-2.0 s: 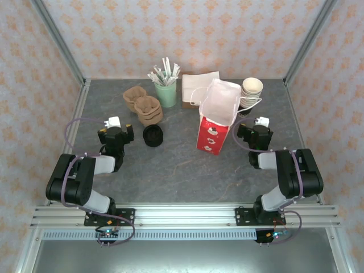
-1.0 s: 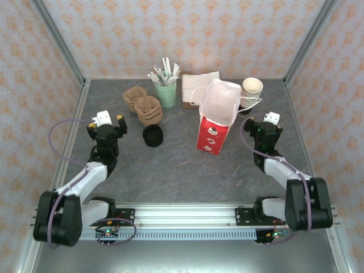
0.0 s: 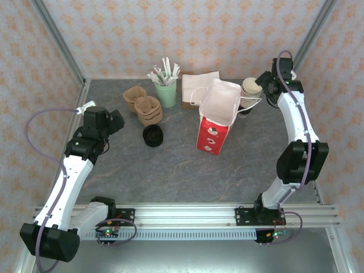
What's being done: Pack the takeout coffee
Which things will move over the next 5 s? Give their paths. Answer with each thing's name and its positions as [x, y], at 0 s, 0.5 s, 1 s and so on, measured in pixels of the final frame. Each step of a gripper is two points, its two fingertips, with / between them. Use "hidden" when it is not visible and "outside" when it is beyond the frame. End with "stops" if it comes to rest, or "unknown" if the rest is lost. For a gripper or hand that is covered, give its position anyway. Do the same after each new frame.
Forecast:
green paper cup: [251, 90] [251, 90] [251, 90] [251, 90] [250, 90] [250, 88] [251, 86] [253, 83] [261, 81] [270, 79] [268, 101]
stack of paper cups: [248, 100] [248, 100] [248, 100] [248, 100] [248, 100] [246, 95] [244, 94] [242, 93] stops
robot's right gripper: [262, 82]/[273, 94] [260, 86]/[268, 94] [259, 88]/[264, 93] [260, 88]/[263, 92] [259, 89]/[261, 93] [259, 90]/[261, 92] [262, 86]/[263, 88] [263, 85]/[264, 87] [265, 82]/[266, 83] [273, 79]/[274, 80] [289, 106]/[290, 107]

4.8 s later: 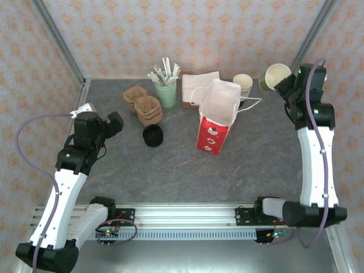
green paper cup: [275, 77] [258, 137] [237, 165] [204, 167] [176, 160] [172, 152] stops
robot's left gripper: [94, 127]/[115, 116] [101, 134]/[122, 125] [112, 145]/[132, 138] [119, 147]/[138, 140] [128, 145]/[144, 139] [139, 137]/[147, 133] [139, 135]/[147, 131] [141, 136]/[146, 133] [142, 136]/[145, 135] [143, 136]/[145, 135] [143, 132]/[145, 131]
robot's right gripper: [287, 83]/[288, 84] [277, 143]/[278, 144] [251, 171]/[252, 172] [217, 167]/[217, 167] [183, 156]/[184, 156] [182, 147]/[182, 147] [182, 147]/[183, 147] [180, 147]/[183, 147] [178, 146]/[187, 146] [179, 141]/[189, 141] [175, 135]/[184, 136]

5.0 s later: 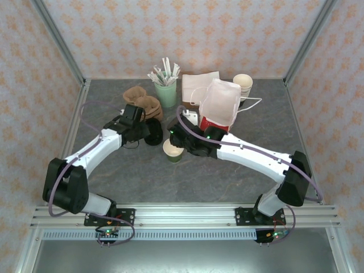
black plastic lid: [152, 129] [151, 129] [152, 131] [154, 132] [160, 132] [169, 134] [181, 139] [188, 142] [188, 142] [189, 142] [189, 139]
robot's left gripper: [143, 132]/[145, 131] [141, 133]/[143, 132] [141, 136]/[143, 136] [142, 135]/[145, 135] [139, 132]/[151, 131] [159, 116]/[171, 129] [177, 125]/[180, 147] [178, 135]/[178, 150] [179, 138]/[179, 148] [179, 142]/[179, 144] [180, 140]/[180, 142]
robot's right gripper: [175, 135]/[184, 135] [162, 124]/[172, 124] [159, 128]/[168, 127] [159, 129]/[166, 128] [163, 129]/[165, 129] [192, 129]/[192, 129] [196, 139]/[197, 139] [195, 141]/[195, 141] [195, 140]/[195, 140] [196, 140]/[196, 140] [196, 132]/[200, 133]

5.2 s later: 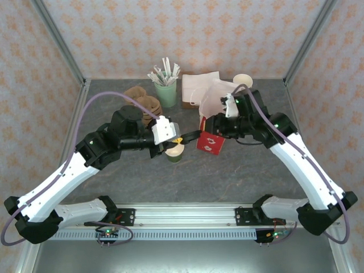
black plastic lid: [189, 137] [181, 132] [168, 139] [170, 140] [171, 142] [173, 143] [173, 144] [173, 145] [175, 146] stops
robot's left gripper: [181, 137]/[181, 138] [175, 132]/[175, 132] [162, 138]/[162, 138] [163, 140]/[163, 140] [165, 141]/[165, 141] [167, 142]/[167, 142] [168, 143]/[168, 143] [167, 143]/[168, 143] [166, 145]/[168, 144] [166, 146]/[168, 145] [165, 150]/[168, 148]
robot's right gripper: [204, 127]/[209, 129] [216, 127]/[221, 128] [187, 148]/[192, 148] [188, 139]/[195, 139] [215, 134]/[222, 135] [228, 135]/[235, 136] [211, 149]/[218, 150] [188, 150]/[194, 151] [181, 142]/[188, 144] [179, 138]/[187, 141] [180, 139]/[189, 142]

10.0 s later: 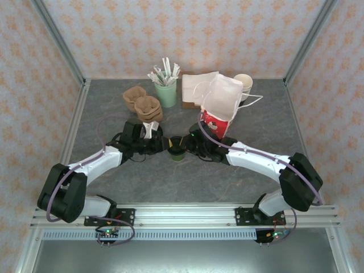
brown pulp cup carrier: [142, 101] [142, 101] [142, 101] [142, 101] [142, 101] [142, 101] [142, 101] [142, 101] [142, 100] [140, 94] [138, 88]
robot's left gripper: [167, 147]/[171, 145] [164, 149]/[170, 147] [162, 149]/[169, 146] [156, 133]/[166, 130] [126, 114]/[137, 106] [119, 112]/[126, 102] [126, 103]/[130, 96] [128, 101]/[131, 96] [128, 100]/[130, 96] [129, 95]/[130, 94] [123, 76]/[123, 76]
robot's right gripper: [183, 143]/[188, 145] [180, 143]/[186, 145] [179, 143]/[187, 145] [178, 140]/[188, 143] [175, 124]/[185, 128] [172, 118]/[182, 122] [175, 117]/[184, 120] [176, 117]/[185, 120] [176, 117]/[185, 120] [176, 115]/[185, 119] [181, 110]/[189, 113]

